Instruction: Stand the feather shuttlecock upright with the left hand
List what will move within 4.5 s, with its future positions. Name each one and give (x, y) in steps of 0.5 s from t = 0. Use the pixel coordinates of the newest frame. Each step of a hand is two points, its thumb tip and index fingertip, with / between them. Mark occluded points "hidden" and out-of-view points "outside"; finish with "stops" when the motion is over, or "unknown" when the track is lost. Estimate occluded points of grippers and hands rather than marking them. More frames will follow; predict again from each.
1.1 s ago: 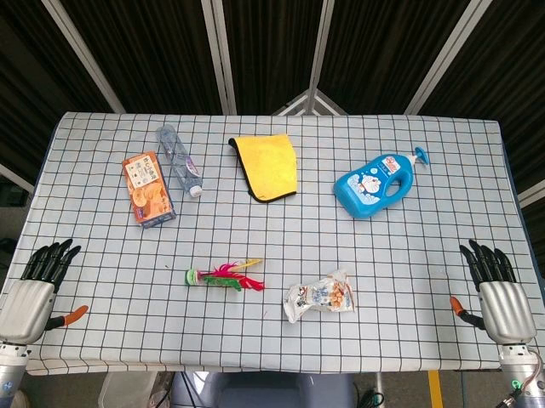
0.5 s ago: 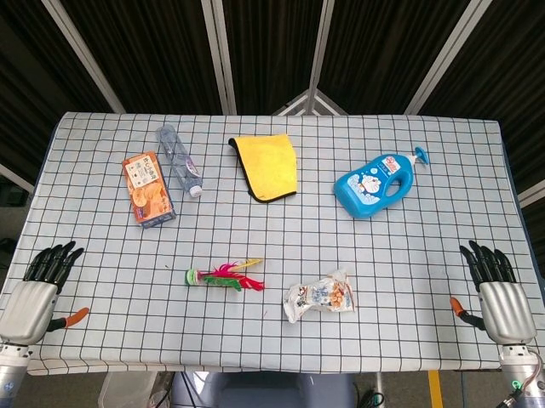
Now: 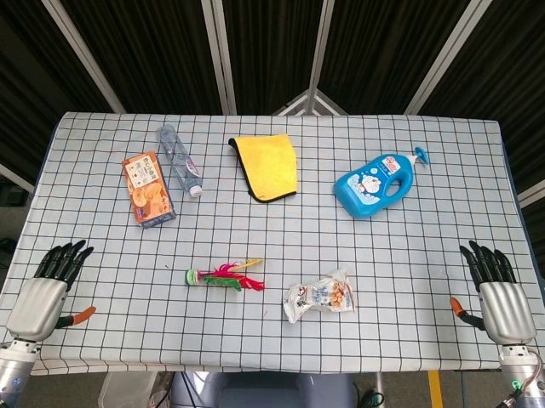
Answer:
colorful feather shuttlecock: (224, 276) (224, 276) (224, 276) (224, 276) (224, 276) (222, 279) (215, 274) (197, 261) (188, 260) (184, 262)
left robot hand: (95, 309)/(93, 248) (161, 292)/(176, 258) (216, 297)/(232, 270) (229, 293)/(241, 273) (233, 288)/(241, 274) (229, 281)/(234, 273) (208, 273)/(211, 268) (184, 267)/(185, 263) (177, 266)/(179, 263) (171, 278)/(176, 243)

